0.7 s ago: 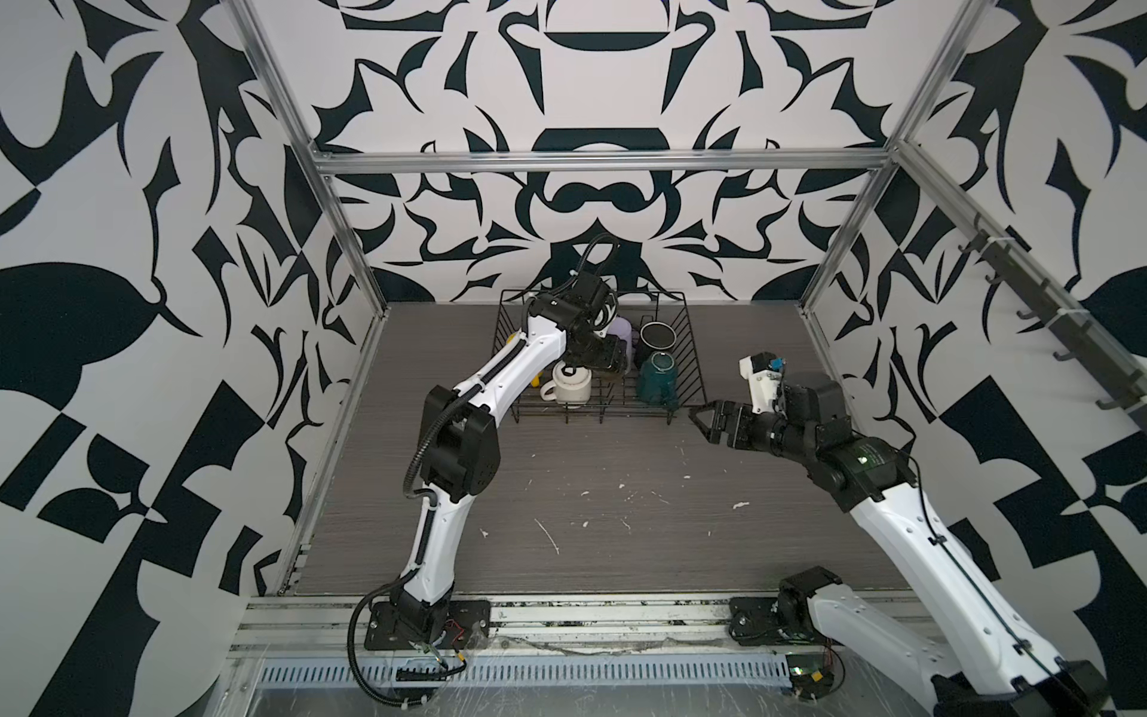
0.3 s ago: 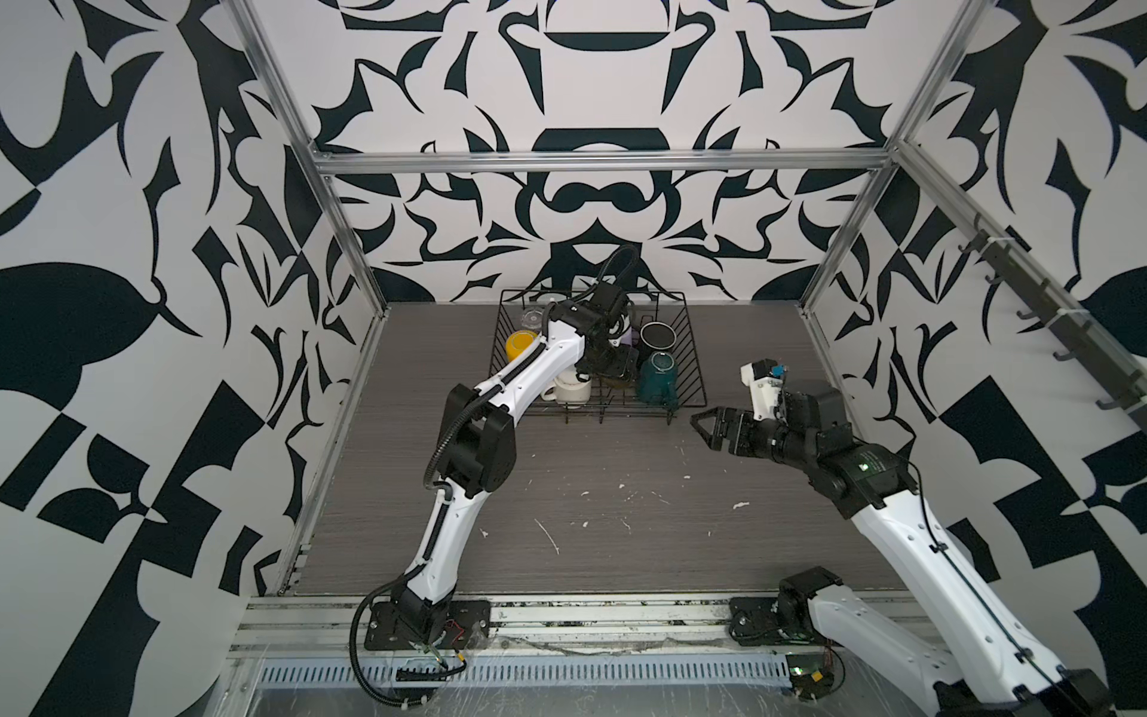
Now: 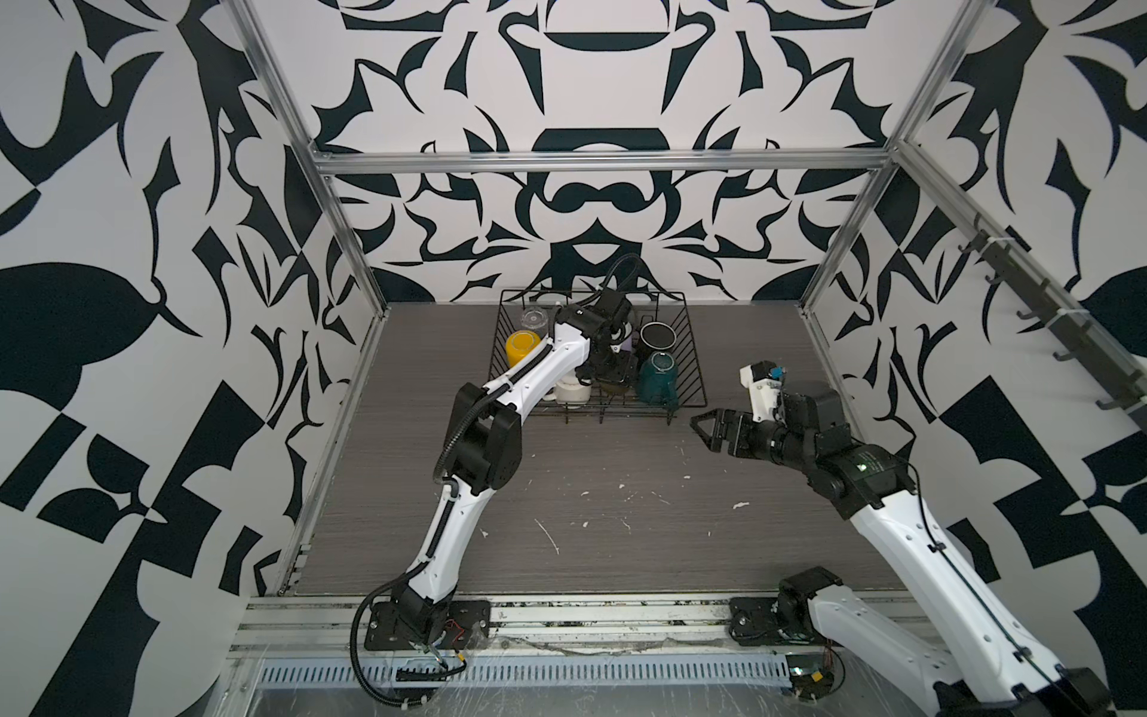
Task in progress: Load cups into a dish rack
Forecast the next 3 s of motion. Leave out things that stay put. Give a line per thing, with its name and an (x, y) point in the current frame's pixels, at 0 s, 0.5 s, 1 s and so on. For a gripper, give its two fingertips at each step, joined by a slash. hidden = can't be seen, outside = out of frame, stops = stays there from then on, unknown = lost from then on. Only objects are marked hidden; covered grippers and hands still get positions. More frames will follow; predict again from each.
robot's left gripper: (601, 376)/(630, 383) (600, 378)/(628, 385) (598, 378)/(632, 386) (594, 377)/(634, 386) (560, 338)/(605, 350) (456, 370)/(504, 372) (412, 415)/(457, 407)
robot's right gripper: (692, 421)/(726, 426) (692, 422)/(726, 427) (692, 421)/(725, 427) (692, 421)/(725, 427) (700, 394)/(742, 398) (739, 397)/(786, 406) (735, 413)/(780, 418)

